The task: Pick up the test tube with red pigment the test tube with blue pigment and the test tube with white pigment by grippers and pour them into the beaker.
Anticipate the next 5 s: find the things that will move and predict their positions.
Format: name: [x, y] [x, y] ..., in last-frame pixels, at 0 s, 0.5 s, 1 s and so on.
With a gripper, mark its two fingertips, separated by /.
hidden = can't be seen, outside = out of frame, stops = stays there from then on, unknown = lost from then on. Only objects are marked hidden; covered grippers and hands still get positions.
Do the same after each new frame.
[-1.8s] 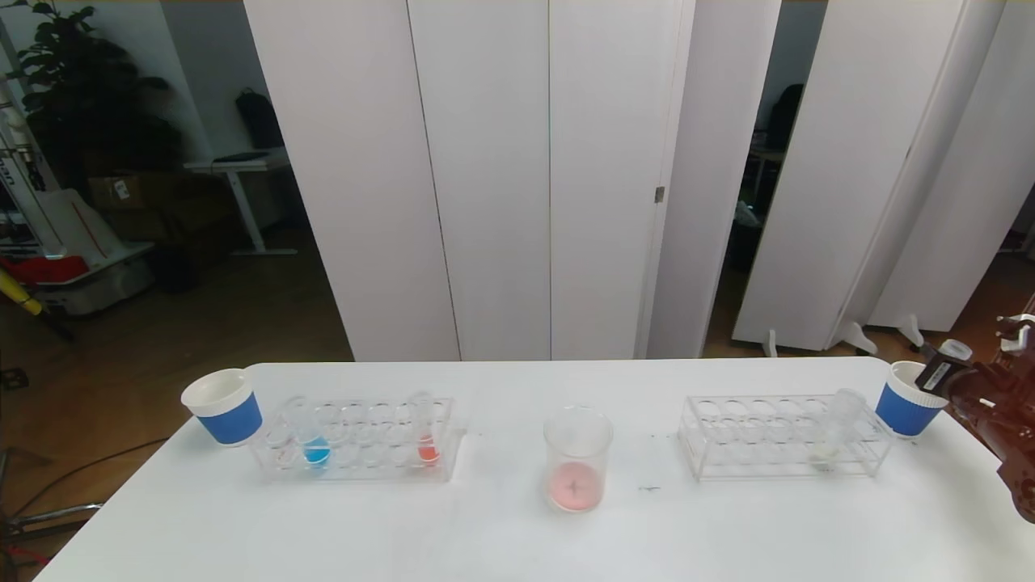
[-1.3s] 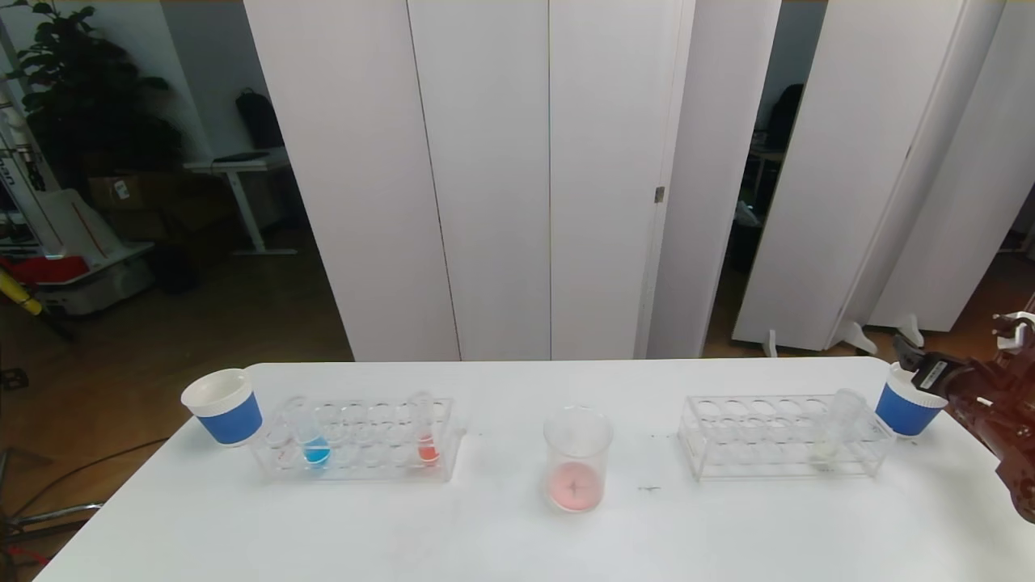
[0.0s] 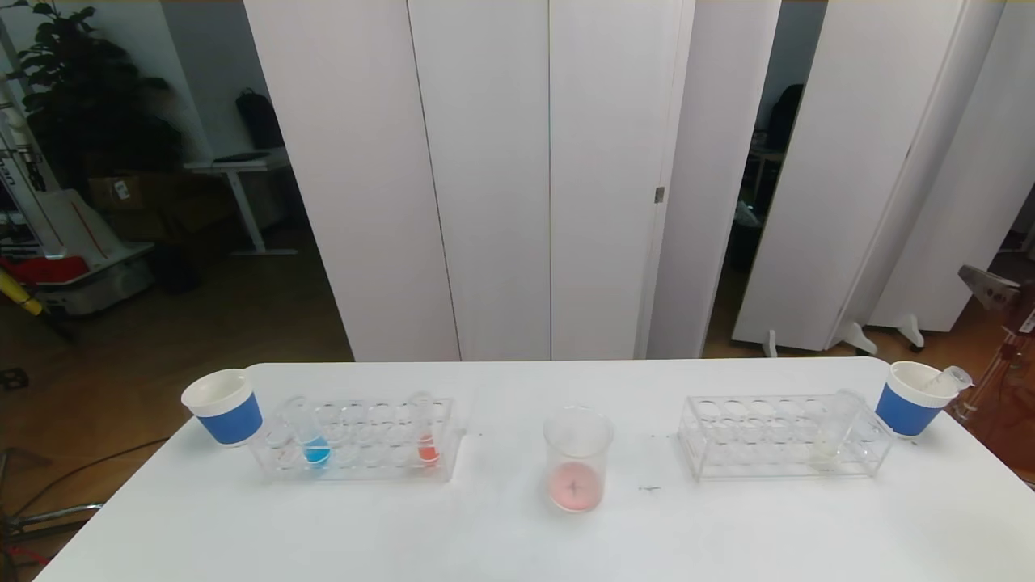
right gripper: [962, 270]/[1033, 291] [1002, 246]/[1033, 276] outside outside outside outside outside outside outside outside outside

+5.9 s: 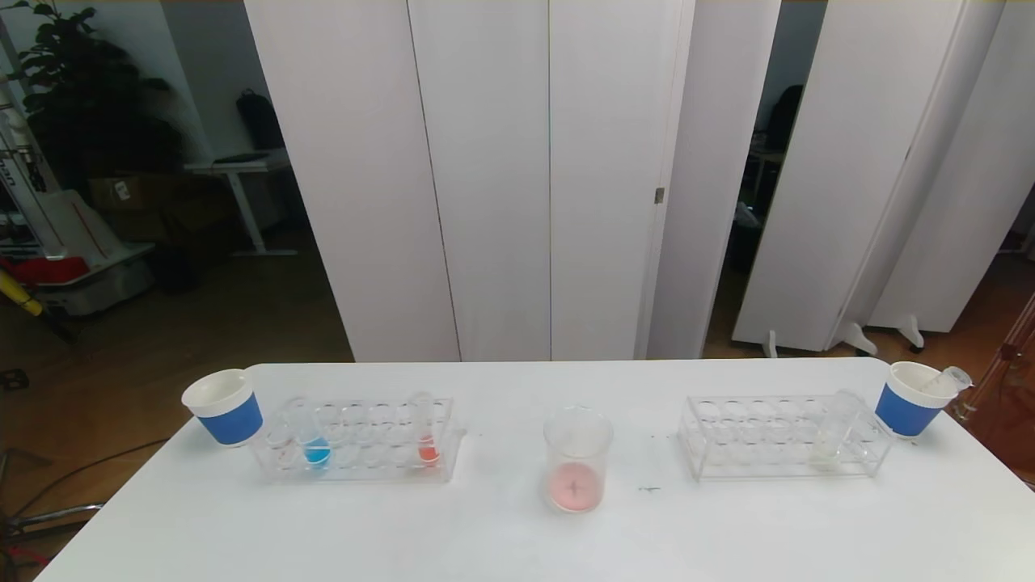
left gripper: outside outside outside [170, 401]/[278, 401] [218, 420]/[315, 419] [250, 417]/[338, 413] [261, 424]/[345, 417] [259, 421]/[340, 411] [259, 418]/[338, 405] [267, 417]/[332, 405] [276, 416]/[325, 405]

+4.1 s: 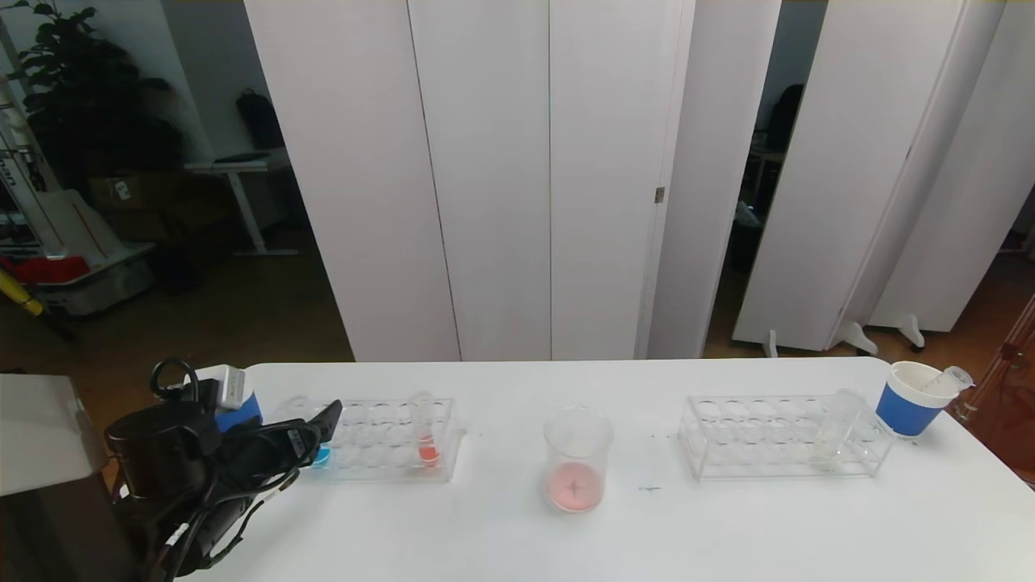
test tube with blue pigment: [307, 435] [307, 434] [307, 434] [308, 432] [306, 427] [302, 417] [288, 395] [269, 374] [253, 333] [275, 300] [342, 289]
left gripper: [259, 417]/[338, 404] [268, 416]/[331, 405] [278, 416]/[324, 405] [283, 414]/[323, 404] [281, 408]/[321, 398] [275, 399]/[316, 388] [259, 378]/[303, 368] [243, 358]/[288, 347] [227, 311]/[275, 303] [250, 270]/[300, 267] [321, 253]/[370, 255]

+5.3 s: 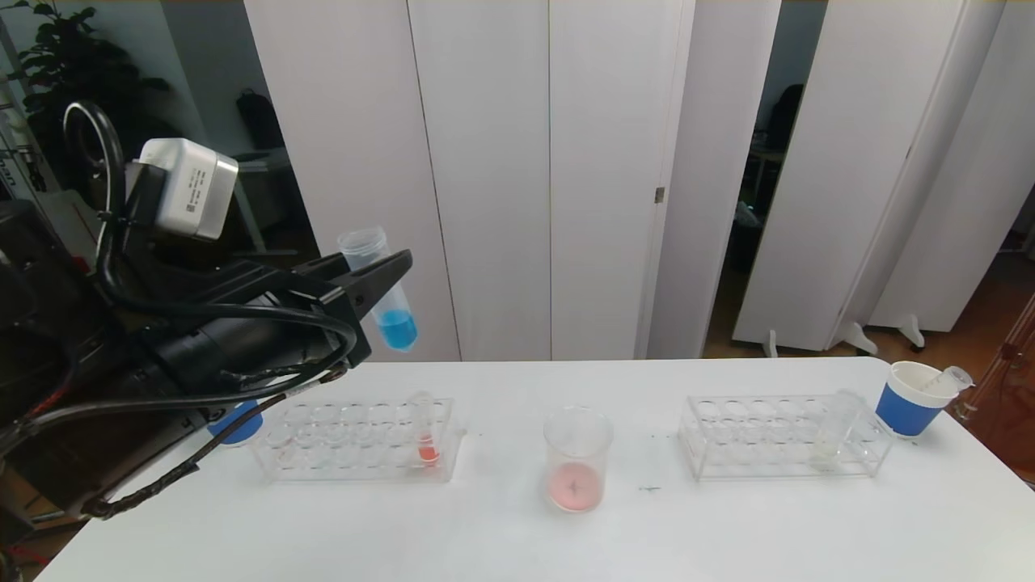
test tube with blue pigment: [380, 289] [461, 305] [511, 315] [522, 325] [532, 335] [536, 347] [539, 359] [542, 359] [546, 360] [550, 354] [550, 348]
left gripper: [361, 252]/[409, 257] [444, 271]/[490, 279] [501, 285]/[542, 299] [520, 297]/[554, 317] [539, 309]/[566, 335] [549, 322]/[569, 351] [558, 336]/[571, 367] [563, 341]/[566, 377] [565, 343]/[565, 380] [569, 338]/[566, 373] [571, 334]/[566, 369]

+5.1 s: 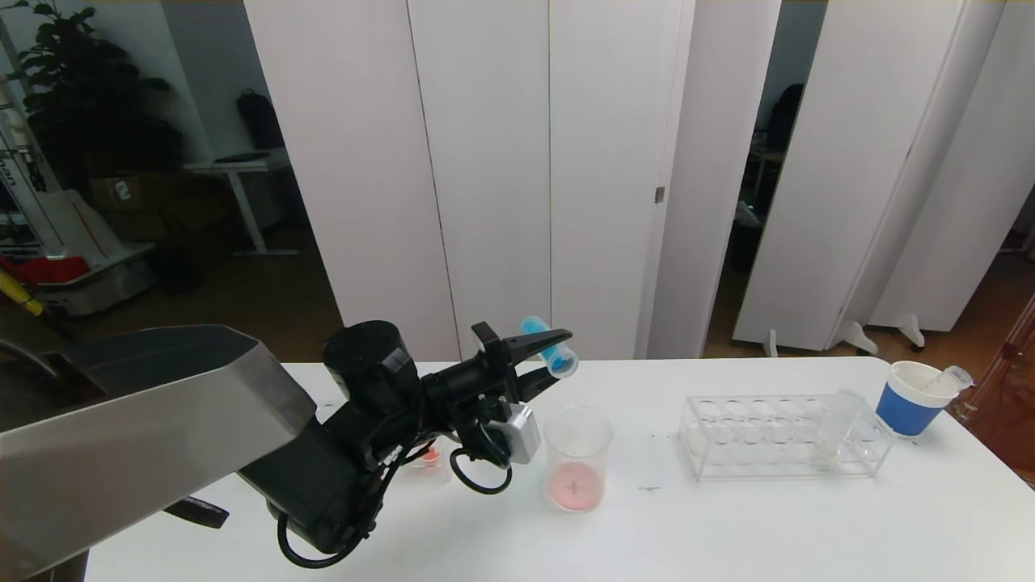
test tube with blue pigment: [550, 348] [551, 346] [553, 343] [556, 340] [555, 336] [554, 333] [553, 329] [552, 326] [550, 323] [538, 307] [528, 300]
left gripper: [571, 333]/[566, 369] [574, 333]/[567, 367] [576, 332]/[569, 366] [578, 330]/[571, 364] [578, 327]/[570, 361] [577, 323]/[569, 357] [576, 319]/[568, 353] [575, 316]/[567, 350] [574, 314]/[566, 348] [559, 291]/[555, 327] [545, 272]/[559, 307]

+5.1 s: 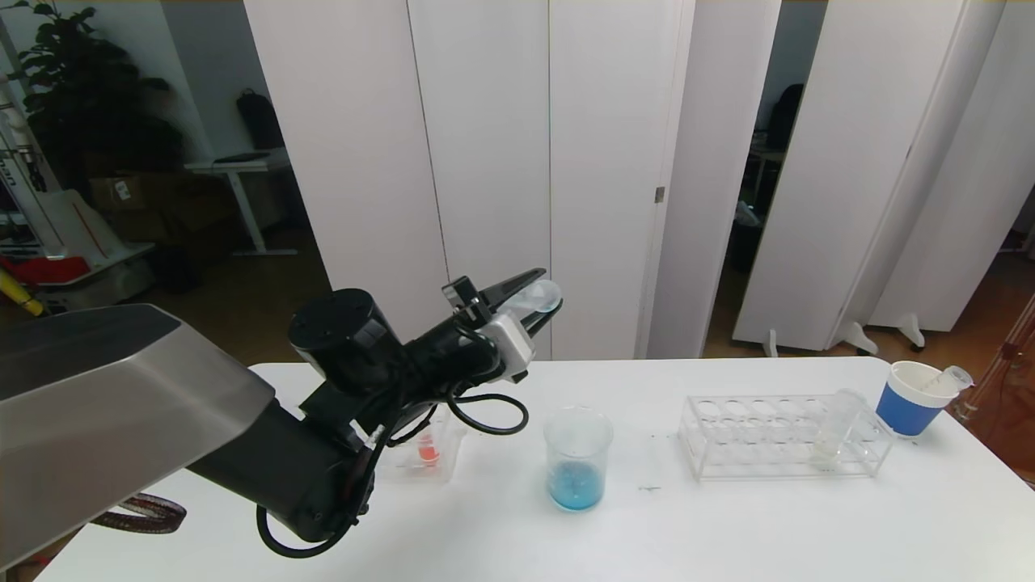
test tube with blue pigment: [527, 299] [515, 297] [503, 294] [485, 314] [472, 310] [428, 294] [313, 258] [205, 226] [169, 237] [185, 279] [199, 315]
left gripper: [543, 270]/[560, 304] [521, 270]/[548, 293] [498, 270]/[537, 283] [473, 288]/[514, 292] [457, 282]/[500, 287] [408, 263]/[451, 266] [287, 223]/[332, 224] [172, 192]/[220, 192] [135, 205]/[180, 202] [153, 250]/[194, 247] [168, 289]/[207, 286]

